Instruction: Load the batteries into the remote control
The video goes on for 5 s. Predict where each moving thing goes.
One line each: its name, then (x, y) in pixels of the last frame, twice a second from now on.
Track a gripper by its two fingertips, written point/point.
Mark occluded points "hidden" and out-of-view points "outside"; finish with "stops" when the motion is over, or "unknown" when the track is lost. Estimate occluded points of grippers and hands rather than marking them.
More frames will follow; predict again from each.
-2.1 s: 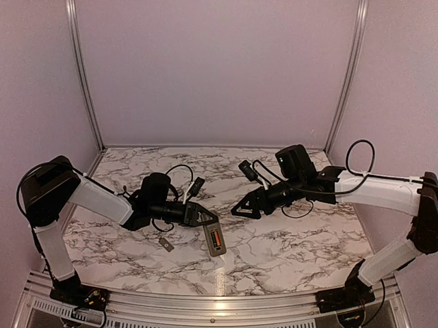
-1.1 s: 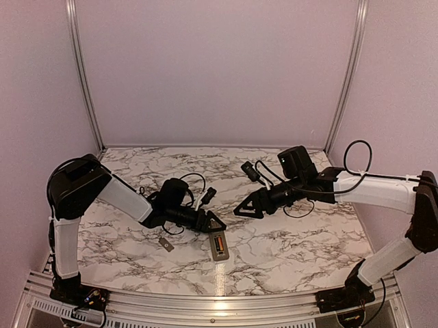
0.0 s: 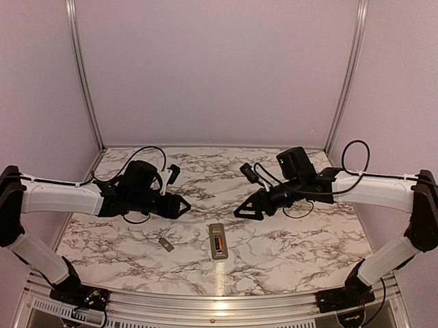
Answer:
grey battery cover: (166, 244) (166, 244) (166, 244) (167, 245) (169, 246) (169, 245) (172, 243) (192, 225) (201, 221) (204, 218) (208, 205)
robot's left gripper: (178, 204)/(190, 208) (158, 227)/(163, 228) (157, 232)/(161, 234) (158, 236)/(161, 237) (159, 230)/(162, 231) (160, 235)/(163, 236) (164, 239)/(164, 240) (186, 217)/(186, 217) (194, 212)/(194, 212) (194, 207)/(198, 210) (168, 177)/(185, 186)
robot's right gripper: (235, 214)/(242, 208) (232, 220)/(237, 215) (231, 221)/(236, 216) (230, 222)/(234, 218) (230, 222)/(234, 218) (230, 222)/(234, 218) (230, 223)/(233, 218) (220, 226)/(221, 223) (210, 224)/(210, 221) (207, 225)/(207, 225) (214, 213)/(214, 213)

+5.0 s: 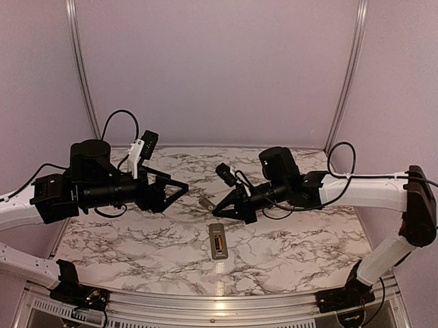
grey battery cover: (208, 205) hidden hidden hidden hidden (196, 224) (186, 218) (181, 218) (178, 221) (188, 227) (203, 233)
robot's left gripper: (170, 178)/(188, 188) (180, 207)/(188, 208) (189, 234)/(197, 236) (196, 238)/(202, 240) (198, 238)/(201, 239) (187, 222)/(192, 222) (180, 218)/(184, 217) (174, 219)/(179, 219) (169, 224)/(174, 224) (180, 229)/(185, 232) (200, 233)/(205, 239)
robot's right gripper: (213, 214)/(213, 214) (212, 231)/(212, 230) (211, 233)/(211, 233) (209, 236)/(209, 236) (210, 239)/(210, 231) (229, 217)/(238, 196) (240, 243)/(243, 239) (232, 254)/(234, 252) (214, 261)/(216, 258) (225, 222)/(231, 215) (242, 211)/(250, 208)

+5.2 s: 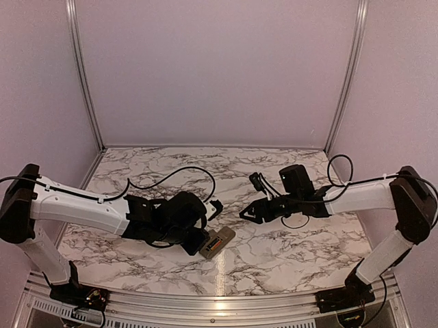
grey battery cover: (209, 235) (211, 238) (213, 241) stops
robot's left gripper: (203, 234)/(208, 239) (204, 240)/(209, 245) (209, 238)/(214, 243) (208, 239)/(214, 244) stops
robot's right gripper: (240, 215)/(248, 212) (234, 217)/(241, 214) (233, 222)/(239, 221) (232, 224)/(237, 223) (232, 227)/(237, 225) (232, 229)/(236, 227) stops

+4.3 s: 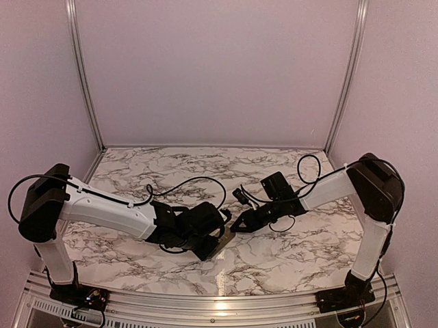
robot's left gripper: (208, 241)/(214, 246) (208, 242)/(213, 247) (207, 242)/(214, 249) (205, 241)/(217, 252) (201, 226)/(217, 238) (183, 231)/(194, 236) (180, 230)/(191, 234) (181, 232)/(192, 236) (188, 238)/(199, 244) (186, 230)/(201, 234) (194, 244)/(210, 241)
robot's right gripper: (231, 230)/(235, 228) (230, 230)/(234, 229) (230, 230)/(234, 229) (230, 231)/(235, 229) (230, 219)/(234, 217) (215, 226)/(217, 224) (211, 242)/(212, 241) stops

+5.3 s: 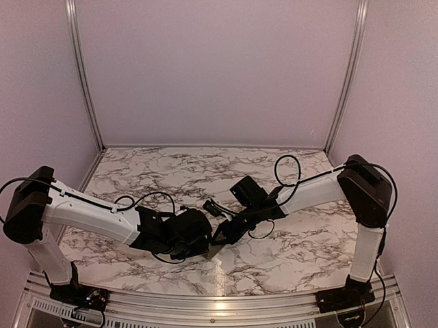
robot's left gripper: (193, 248)/(207, 244) (195, 249)/(208, 245) (196, 250)/(207, 247) (197, 250)/(204, 248) (193, 252)/(204, 248) (193, 252)/(205, 248) (197, 251)/(209, 247) (198, 254)/(207, 250) (198, 254)/(207, 250) (175, 235)/(202, 229) (195, 222)/(221, 234)
robot's right gripper: (212, 243)/(212, 243) (212, 243)/(212, 243) (212, 243)/(212, 243) (212, 243)/(212, 243) (212, 243)/(212, 243) (212, 243)/(212, 243) (212, 243)/(212, 243) (212, 243)/(212, 243) (212, 243)/(212, 243) (210, 235)/(214, 232) (240, 191)/(253, 185)

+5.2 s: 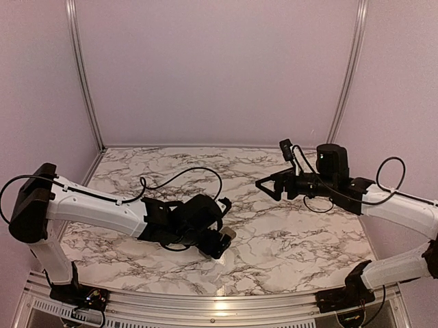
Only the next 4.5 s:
grey remote control: (217, 243) (217, 243) (218, 243) (214, 218) (209, 196) (204, 191) (201, 190) (203, 191) (214, 204) (225, 228)
grey battery cover: hidden hidden hidden (208, 202) (204, 198) (200, 194) (197, 193) (199, 195) (204, 198) hidden
robot's left gripper: (206, 229)/(229, 244) (206, 237)/(223, 249) (209, 242)/(220, 250) (204, 221)/(215, 228) (202, 193)/(208, 201) (200, 193)/(203, 202) (198, 193)/(202, 201) (188, 184)/(196, 198) (153, 176)/(169, 177) (142, 189)/(161, 186)
robot's right gripper: (256, 183)/(271, 178) (261, 192)/(273, 187) (260, 195)/(270, 189) (259, 186)/(265, 176) (245, 180)/(237, 163) (214, 187)/(206, 174) (206, 181)/(200, 175) (204, 181)/(200, 176) (211, 199)/(217, 193) (214, 226)/(222, 216)

